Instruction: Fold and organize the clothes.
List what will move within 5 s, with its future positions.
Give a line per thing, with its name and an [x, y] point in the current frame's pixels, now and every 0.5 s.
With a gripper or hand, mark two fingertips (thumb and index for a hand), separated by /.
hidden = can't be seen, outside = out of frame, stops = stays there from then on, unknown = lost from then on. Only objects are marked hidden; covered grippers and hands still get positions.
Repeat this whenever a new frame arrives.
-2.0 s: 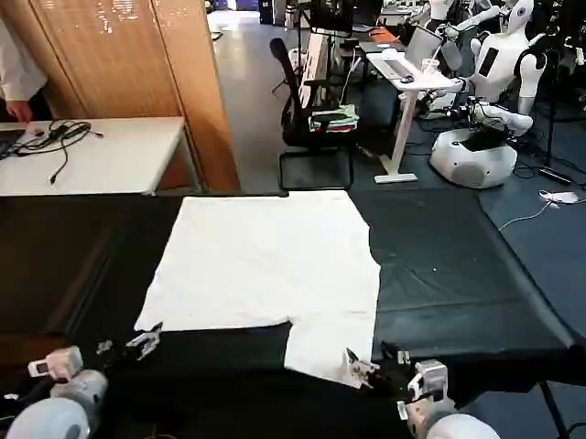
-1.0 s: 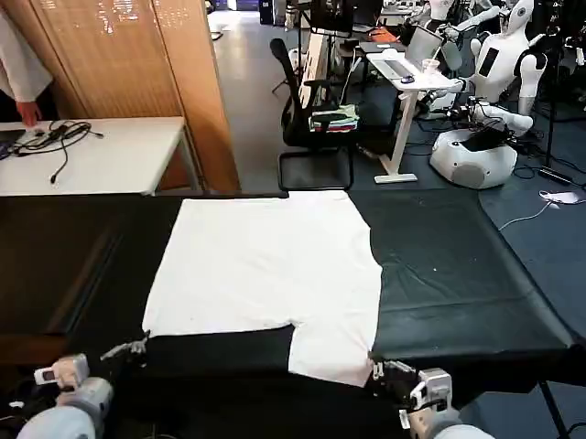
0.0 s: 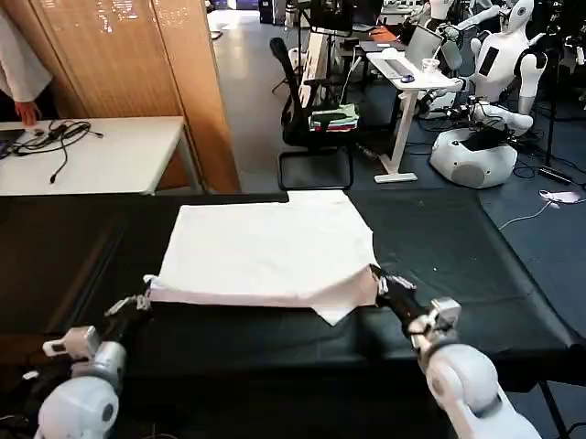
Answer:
white T-shirt with logo: [274, 254] [271, 248] [272, 247] [272, 247] [272, 247] [273, 252] [276, 269] [277, 278] [277, 283] stops
human hand on the right: outside [584, 211]/[580, 229] [582, 206]/[569, 226] [584, 217]/[573, 237] [584, 228]/[578, 247] outside outside outside outside [579, 186]/[565, 200] [559, 183]/[541, 198]
robot's left gripper: [153, 279]/[153, 279] [159, 260]/[159, 260] [152, 258]/[182, 256] [151, 276]/[181, 272] [167, 288]/[170, 288] [164, 297]/[164, 297] [159, 319]/[159, 319] [142, 339]/[177, 340] [136, 309]/[172, 310] [152, 249]/[182, 246] [174, 230]/[200, 228]
robot's right gripper: [370, 251]/[370, 251] [362, 239]/[362, 239] [351, 248]/[376, 244] [361, 268]/[387, 262] [372, 282]/[378, 281] [385, 290]/[385, 290] [401, 314]/[401, 314] [382, 335]/[414, 327] [386, 285]/[418, 277] [367, 220]/[394, 215] [360, 208]/[384, 207]

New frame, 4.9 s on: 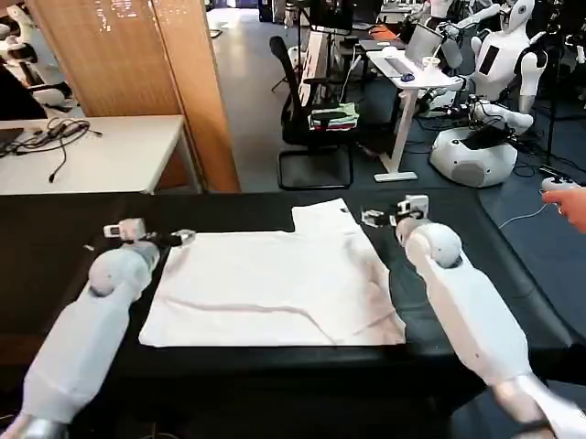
white T-shirt with logo: [277, 284] [277, 284] [277, 284] [277, 284] [274, 283] [272, 290] [270, 300] stops
human hand on the right: [560, 182]/[542, 197] [552, 189]/[537, 206] [553, 189]/[538, 206] [557, 186]/[542, 203] [573, 184]/[559, 200] [584, 198]/[577, 215] [584, 216]/[582, 231] outside [584, 230]/[578, 243] [584, 213]/[574, 228] [581, 206]/[568, 225]
robot's left gripper: [173, 230]/[199, 227] [172, 234]/[197, 230] [184, 233]/[187, 233] [186, 234]/[186, 234] [177, 227]/[177, 227] [166, 244]/[166, 244] [160, 272]/[160, 272] [160, 294]/[160, 294] [155, 287]/[160, 289] [133, 285]/[167, 294] [149, 266]/[179, 266]
robot's right gripper: [363, 206]/[388, 204] [345, 211]/[368, 209] [353, 215]/[355, 215] [353, 212]/[353, 212] [361, 199]/[361, 199] [378, 230]/[378, 230] [383, 264]/[383, 264] [378, 290]/[378, 290] [379, 290]/[379, 290] [369, 278]/[398, 270] [368, 246]/[396, 242]

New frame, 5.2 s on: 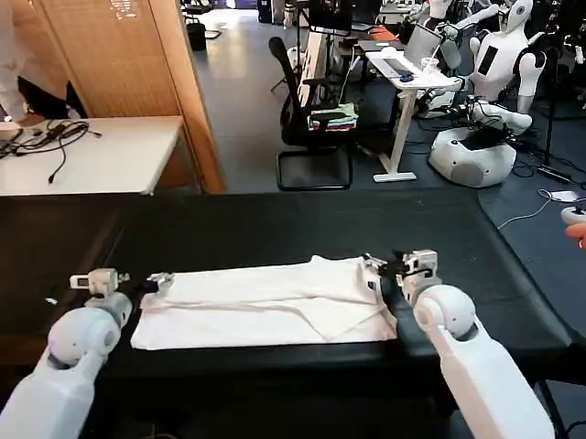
white T-shirt with logo: [268, 305] [267, 301] [266, 298] [266, 297] [266, 297] [249, 297] [221, 297] [193, 296] [223, 295] [240, 295] [244, 296]
human hand on the right: [579, 209]/[565, 230] [579, 206]/[563, 227] [579, 203]/[561, 223] [581, 210]/[565, 230] [583, 222]/[572, 244] [584, 225]/[572, 248] [582, 222]/[568, 245] [581, 219]/[563, 242] outside outside outside
robot's left gripper: [149, 268]/[179, 267] [165, 276]/[165, 276] [154, 263]/[183, 264] [145, 257]/[175, 259] [144, 278]/[173, 276] [163, 293]/[169, 292] [162, 294]/[162, 294] [94, 283]/[94, 283] [176, 276]/[176, 276] [260, 270]/[260, 270] [260, 277]/[289, 282]
robot's right gripper: [363, 251]/[390, 248] [372, 254]/[372, 254] [360, 255]/[386, 254] [367, 255]/[395, 252] [368, 257]/[397, 254] [372, 257]/[401, 253] [376, 256]/[406, 253] [381, 258]/[412, 256] [390, 264]/[421, 263] [399, 271]/[432, 272] [395, 272]/[427, 271]

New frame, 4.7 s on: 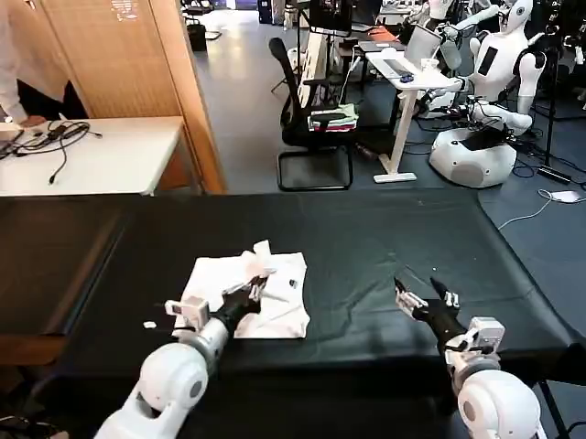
white T-shirt with logo: [244, 295] [244, 296] [244, 296] [244, 296] [244, 296] [244, 296] [244, 296] [244, 296] [228, 293] [187, 285] [146, 277]
robot's left gripper: [270, 274]/[270, 274] [271, 278]/[300, 280] [245, 257]/[275, 260] [209, 266]/[239, 270] [201, 272]/[231, 275] [199, 271]/[229, 273] [190, 278]/[219, 275] [183, 286]/[202, 276] [195, 283]/[195, 283] [166, 267]/[166, 267] [91, 233]/[91, 233]
robot's right gripper: [398, 272]/[431, 273] [383, 274]/[414, 272] [333, 281]/[361, 272] [281, 312]/[308, 297] [279, 316]/[290, 309] [304, 313]/[306, 311] [306, 305]/[334, 294] [313, 299]/[342, 290] [314, 298]/[343, 288] stops

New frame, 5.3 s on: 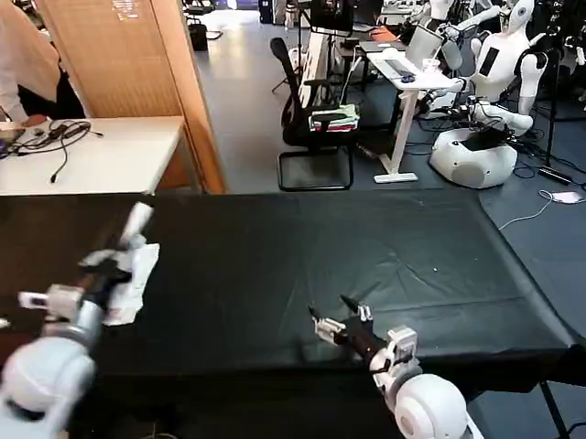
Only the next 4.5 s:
white T-shirt with logo: [121, 273] [153, 281] [185, 290] [214, 297] [231, 300] [249, 303] [255, 304] stops
human hand on the left: [47, 118]/[34, 124] [46, 118]/[34, 124] [46, 118]/[34, 124] [46, 118]/[34, 124] [46, 118]/[34, 125] [46, 119]/[34, 125] [46, 119]/[34, 126] [34, 118]/[24, 123] [14, 123]/[7, 128] [13, 136]/[2, 142]
robot's left gripper: [110, 230]/[110, 230] [222, 267]/[253, 269] [226, 254]/[258, 260] [210, 256]/[243, 263] [199, 256]/[232, 262] [193, 258]/[227, 262] [194, 270]/[228, 274] [171, 309]/[207, 308] [149, 356]/[187, 354] unknown
robot's right gripper: [311, 301]/[340, 292] [305, 309]/[333, 301] [284, 305]/[311, 298] [266, 304]/[280, 301] [275, 302]/[275, 302] [308, 305]/[335, 299] [328, 284]/[358, 270] [369, 310]/[405, 302] [384, 356]/[423, 351] unknown

